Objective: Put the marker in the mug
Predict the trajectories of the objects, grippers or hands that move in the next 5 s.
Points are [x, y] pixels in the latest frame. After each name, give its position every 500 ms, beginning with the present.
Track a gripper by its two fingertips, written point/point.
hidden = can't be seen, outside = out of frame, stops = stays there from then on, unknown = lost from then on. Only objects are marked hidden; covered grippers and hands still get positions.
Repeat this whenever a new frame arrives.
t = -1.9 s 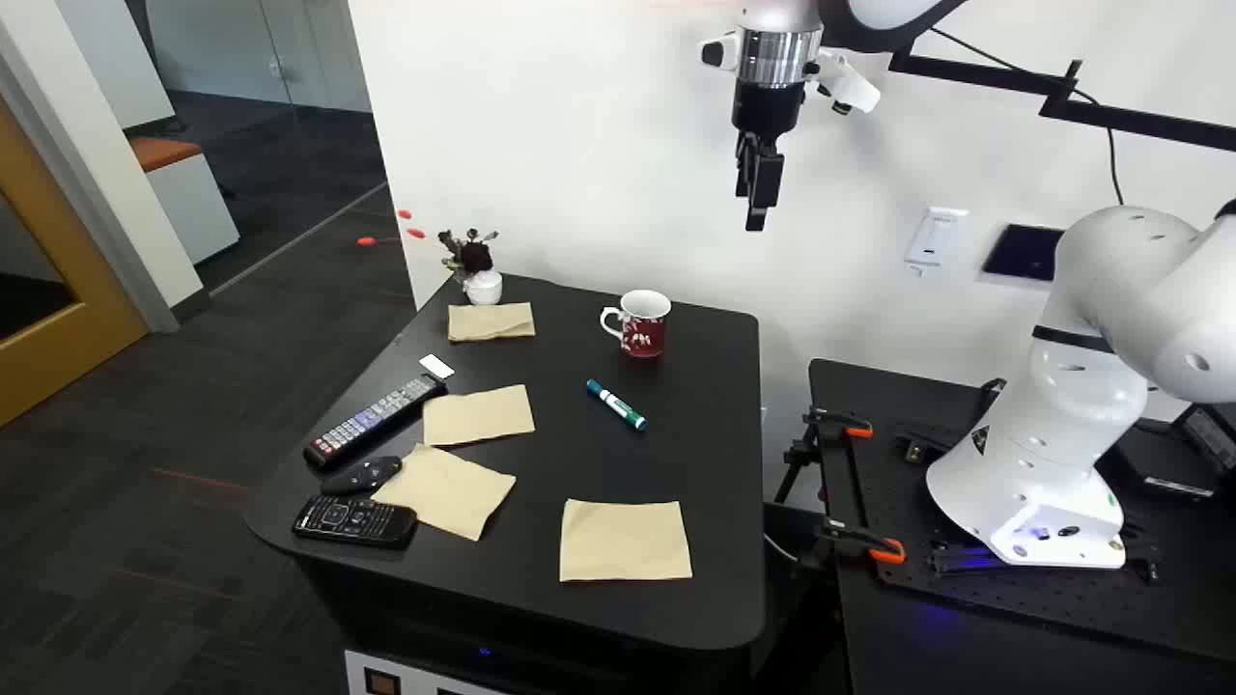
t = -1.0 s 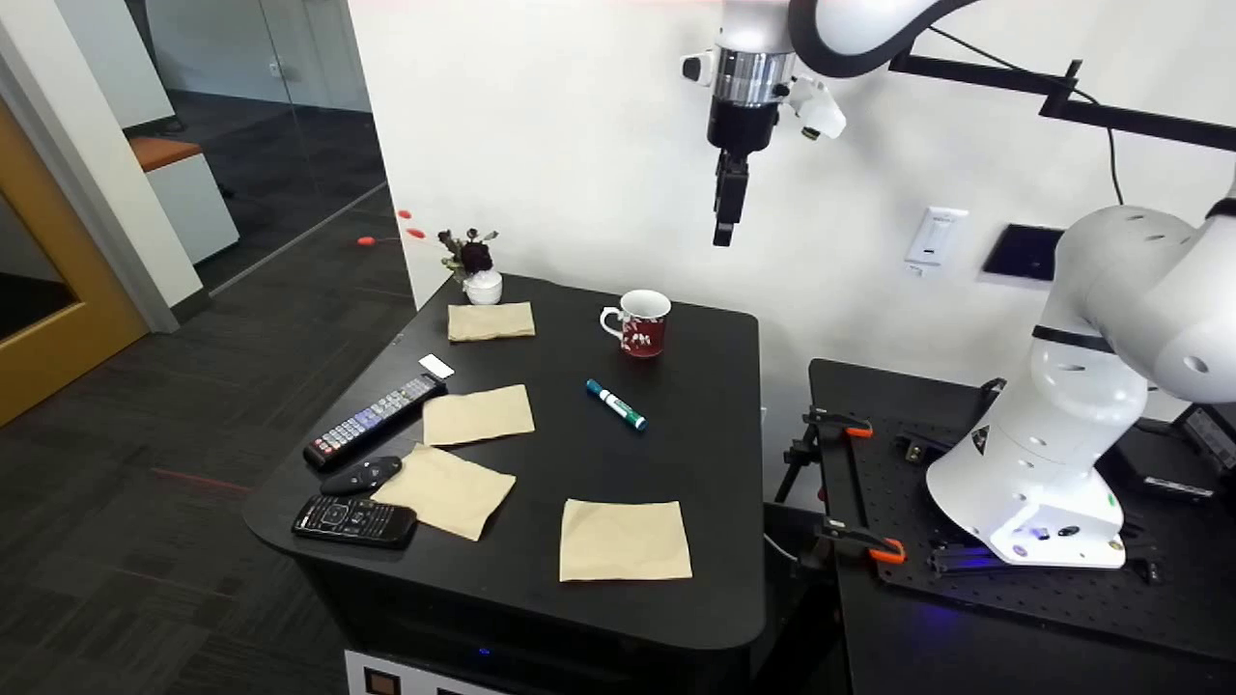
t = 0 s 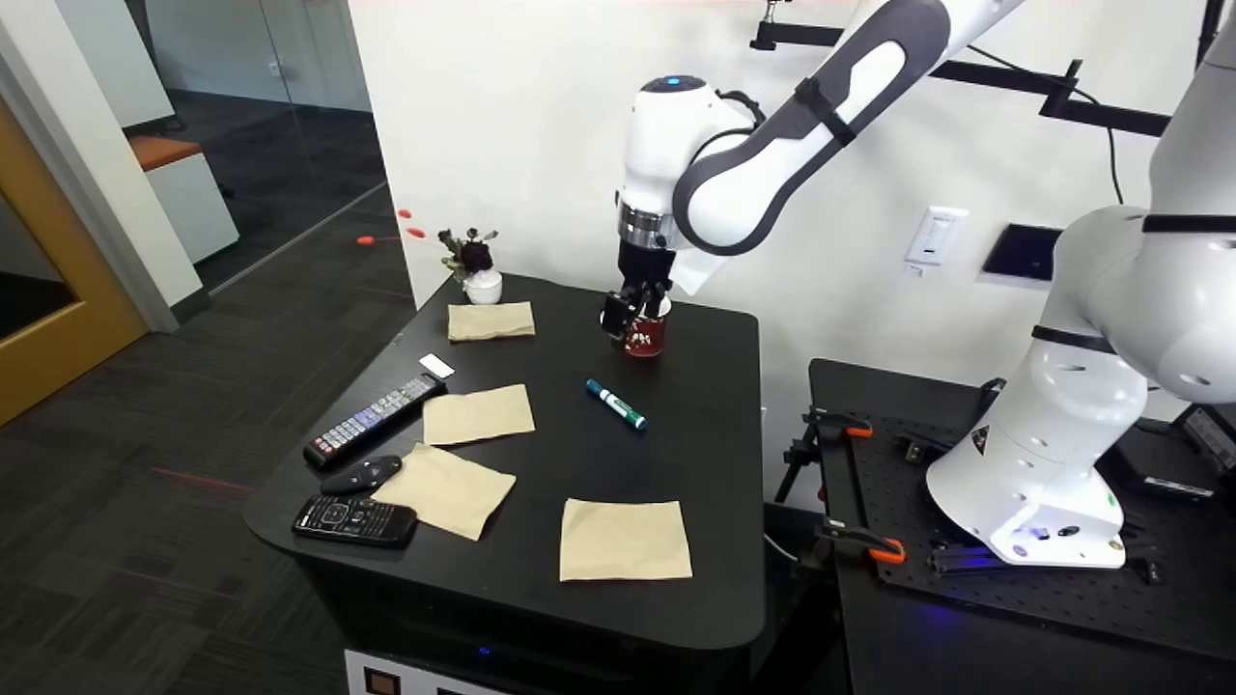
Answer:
green and white marker: [616, 404] [616, 404] [616, 404] [616, 404] [616, 404] [616, 404] [616, 404] [618, 400] [610, 374] [604, 333] [629, 283]
gripper: [649, 317]/[620, 345] [651, 339]/[621, 367] [642, 356]/[611, 383] [633, 366]/[602, 393] [627, 374]/[597, 403] [623, 375]/[594, 404] [619, 384]/[599, 404] [611, 392]/[605, 398] [602, 372]/[595, 378] [590, 322]/[584, 328] [615, 268]/[608, 274]

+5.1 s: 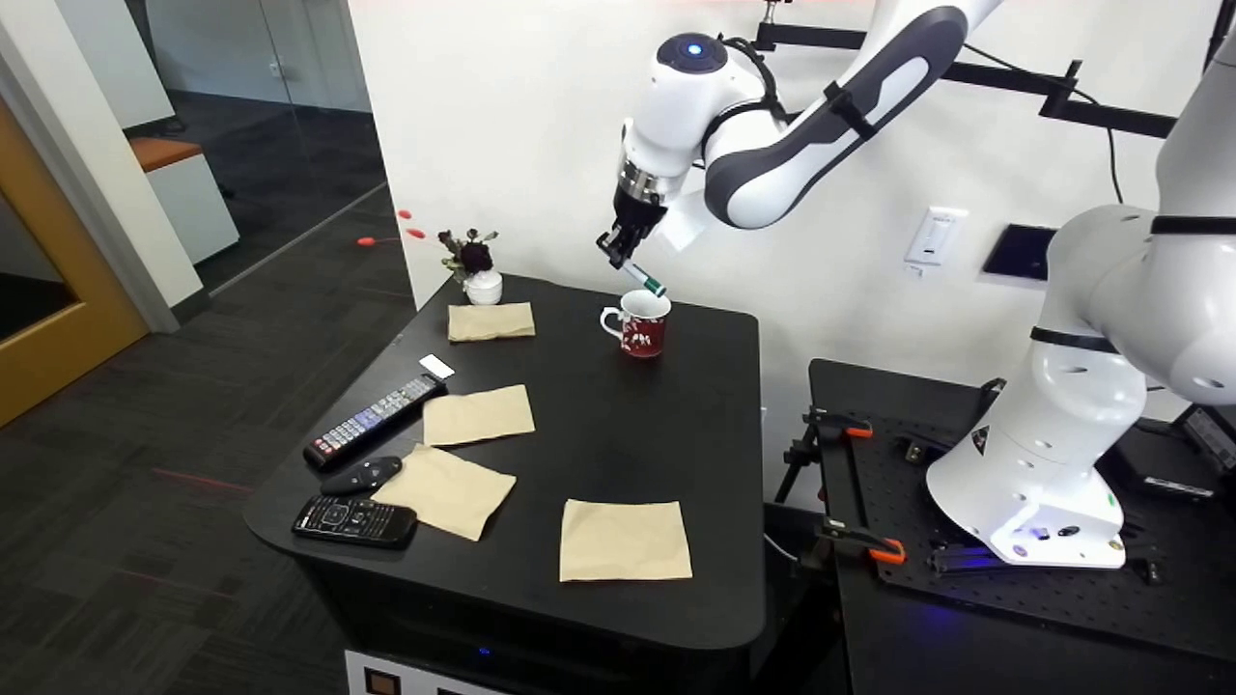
gripper: [621, 258]/[614, 264] [626, 230]/[618, 235] [630, 215]/[620, 218] [624, 218]/[613, 221] [616, 225]/[605, 227] [628, 227]/[617, 228] [640, 232]/[630, 233] [643, 244]/[633, 245] [636, 254]/[626, 255] [644, 271]/[633, 273] [671, 269]/[636, 275]

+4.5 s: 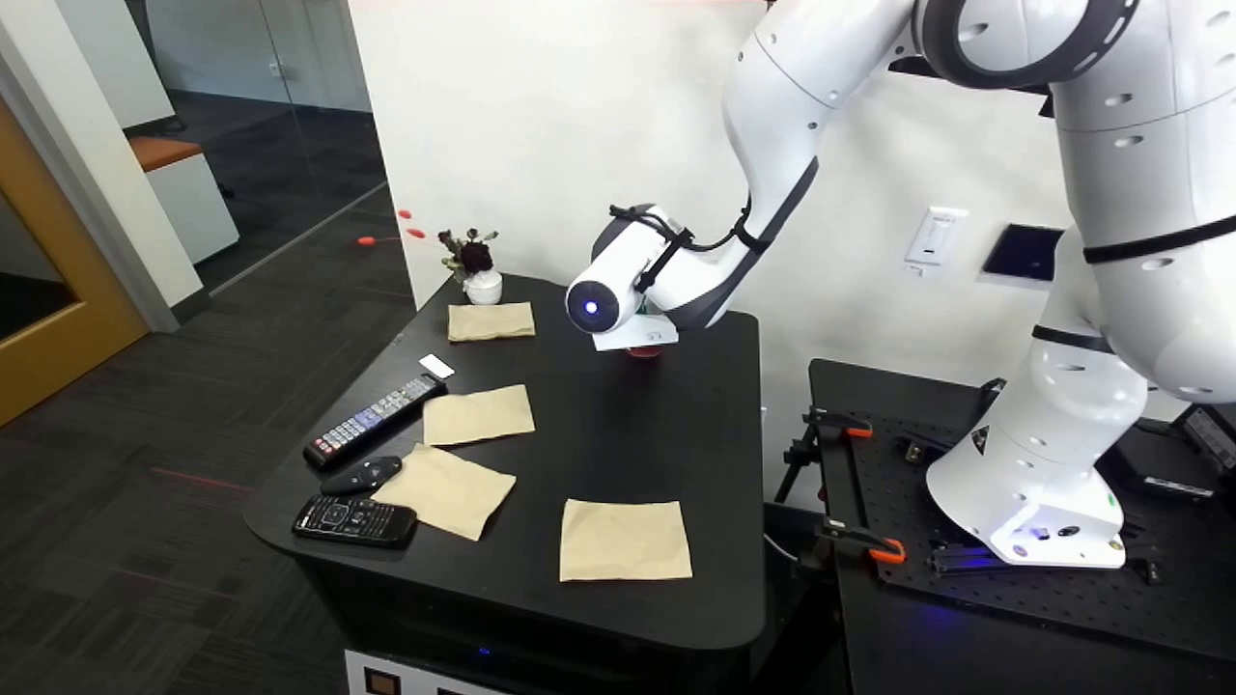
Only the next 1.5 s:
gripper: [646, 272]/[633, 274] [672, 269]/[636, 275] [670, 250]/[626, 256] [637, 230]/[588, 234]

